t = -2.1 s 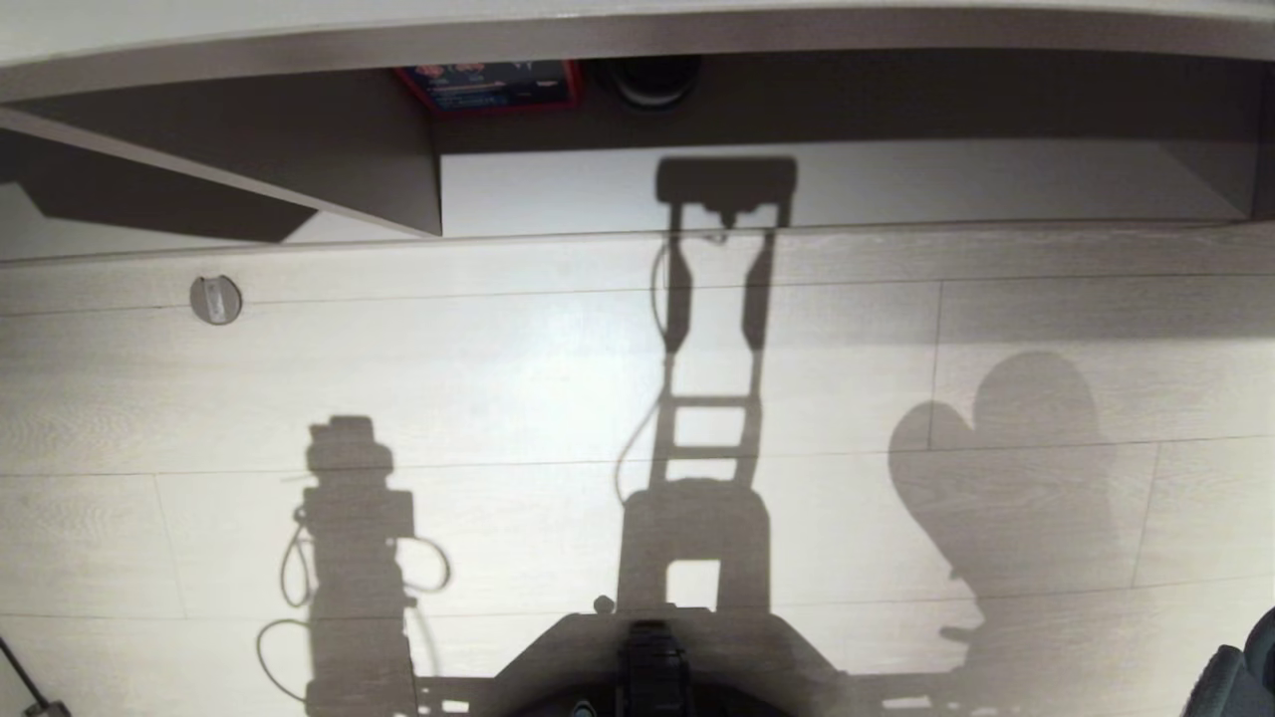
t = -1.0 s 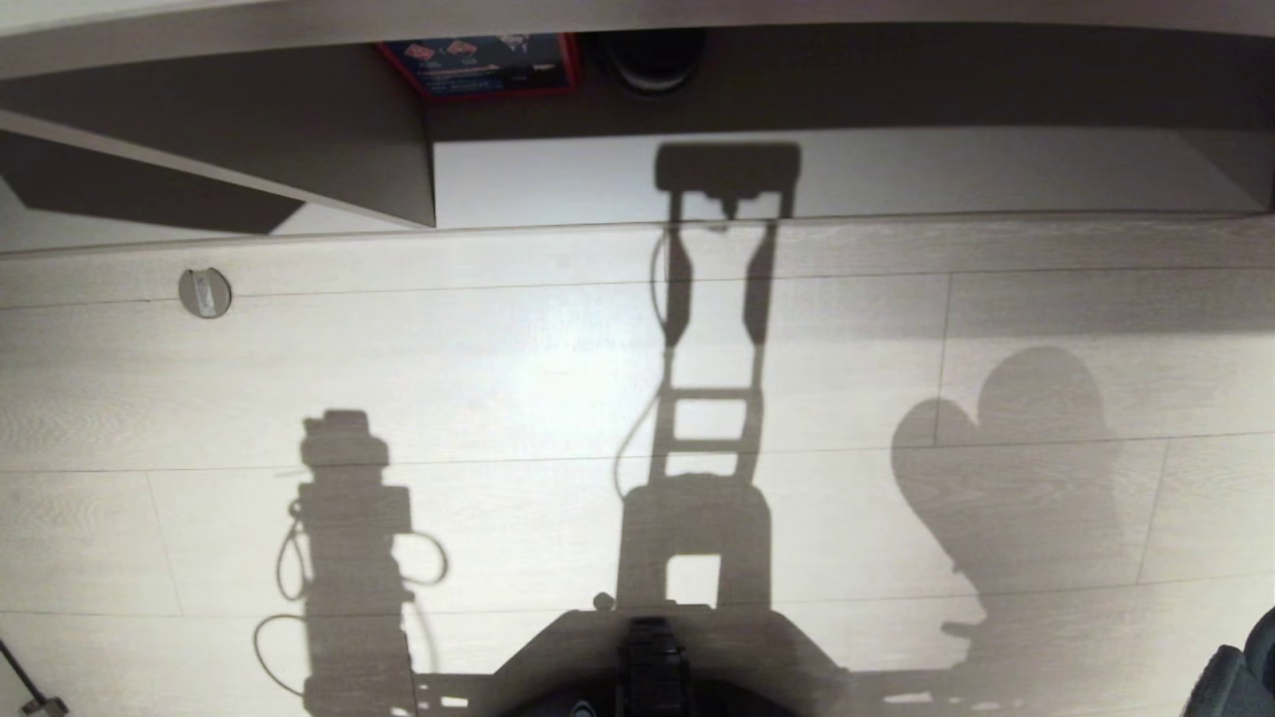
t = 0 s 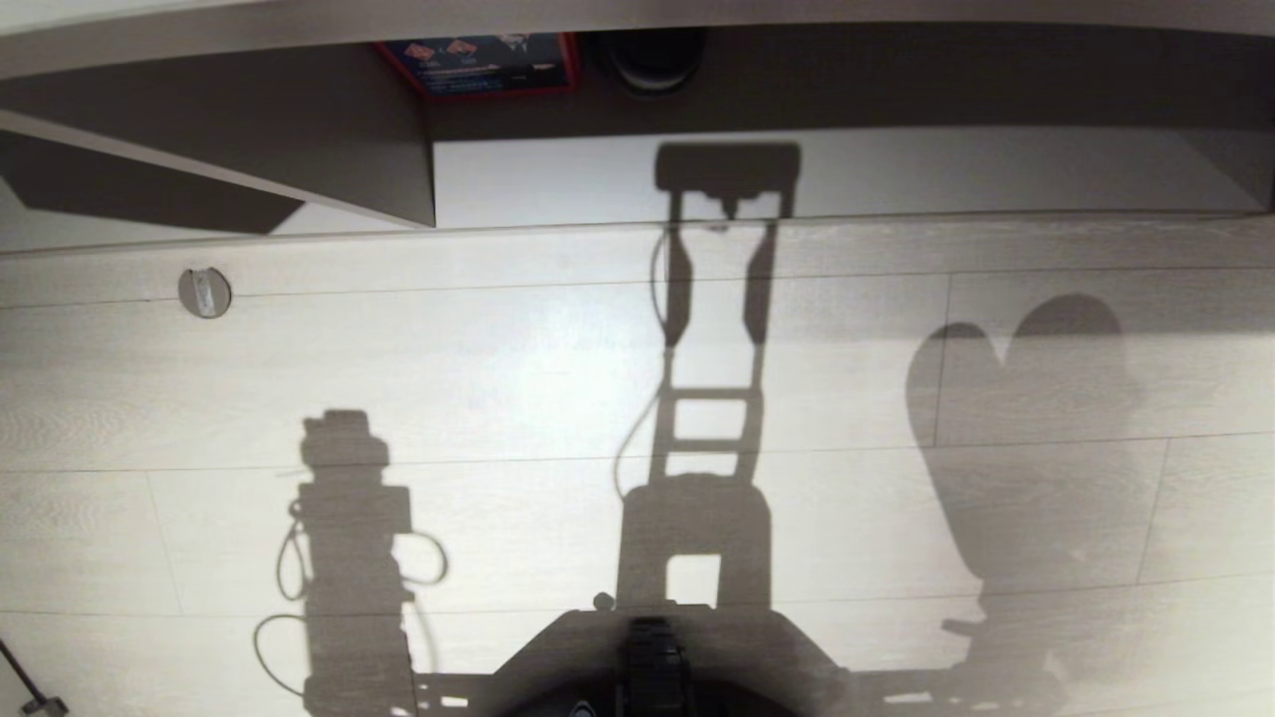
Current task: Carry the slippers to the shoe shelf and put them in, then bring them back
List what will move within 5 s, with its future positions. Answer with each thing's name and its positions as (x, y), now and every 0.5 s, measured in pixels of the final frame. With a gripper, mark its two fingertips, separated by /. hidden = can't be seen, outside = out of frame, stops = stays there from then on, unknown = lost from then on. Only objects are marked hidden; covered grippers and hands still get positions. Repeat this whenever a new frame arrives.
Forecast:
dark gray slipper: hidden hidden hidden (1086, 545) (1056, 446) (1043, 361) (1064, 283) (1082, 229) (1080, 196) (1073, 166) (1063, 157)
dark gray slipper: hidden hidden hidden (1184, 527) (1158, 432) (1145, 354) (1172, 286) (1187, 251) (1182, 221) (1176, 189) (1167, 175)
robot's right gripper: outside (1273, 613)/outside (1171, 601)/(1175, 600) (1096, 518)/(1101, 518) (1063, 420)/(1067, 420) (1066, 344)/(1071, 344) (1095, 277)/(1099, 277) (1116, 241)/(1120, 242) (1126, 207)/(1130, 208) (1133, 161)/(1137, 162) (1115, 155)/(1119, 156)

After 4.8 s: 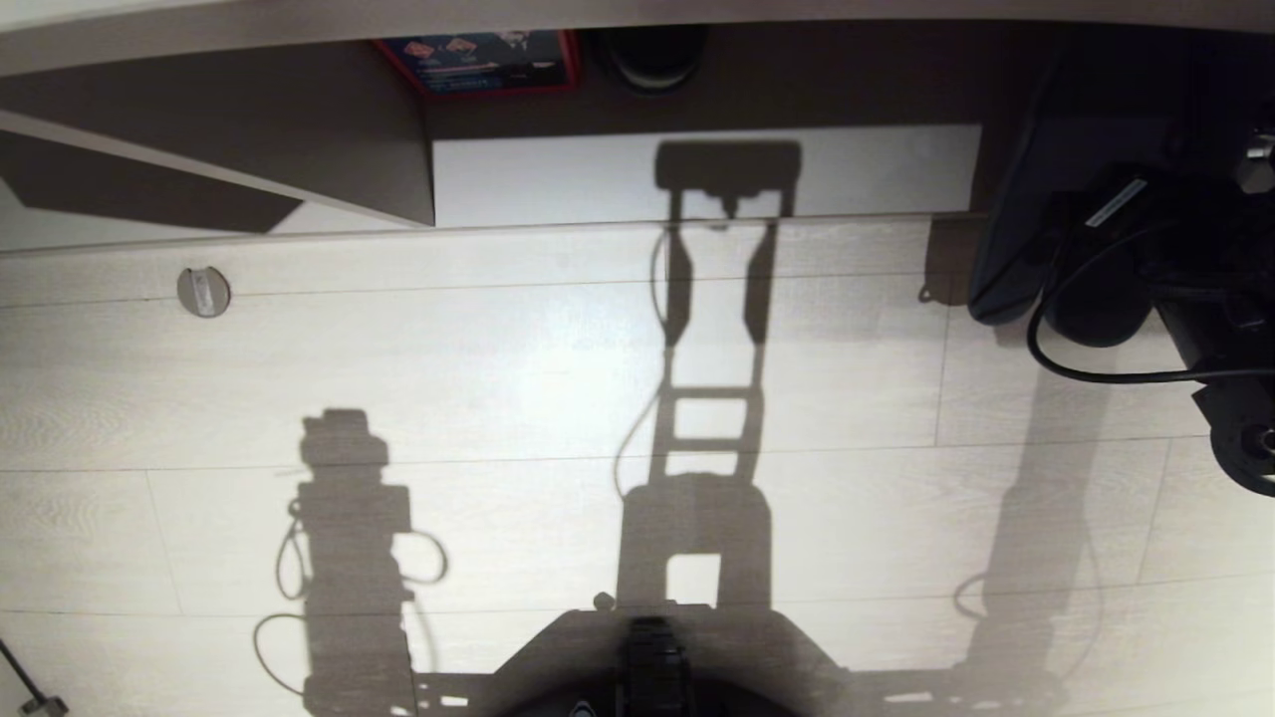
dark gray slipper: (1066, 157) (1059, 157) (1063, 147) (1064, 141) (1057, 139) (1048, 138) (1041, 136) stops
dark gray slipper: (1169, 177) (1164, 172) (1165, 159) (1165, 148) stops
robot's right gripper: (1123, 153)/(1127, 154) (1112, 154)/(1116, 155) (1124, 131)/(1129, 132) (1119, 109)/(1123, 110) (1124, 103)/(1128, 104) (1117, 109)/(1131, 113) (1093, 95)/(1165, 117) (1082, 100)/(1178, 128) (1075, 128)/(1183, 157) (1104, 117)/(1222, 149) (1111, 136)/(1233, 169)

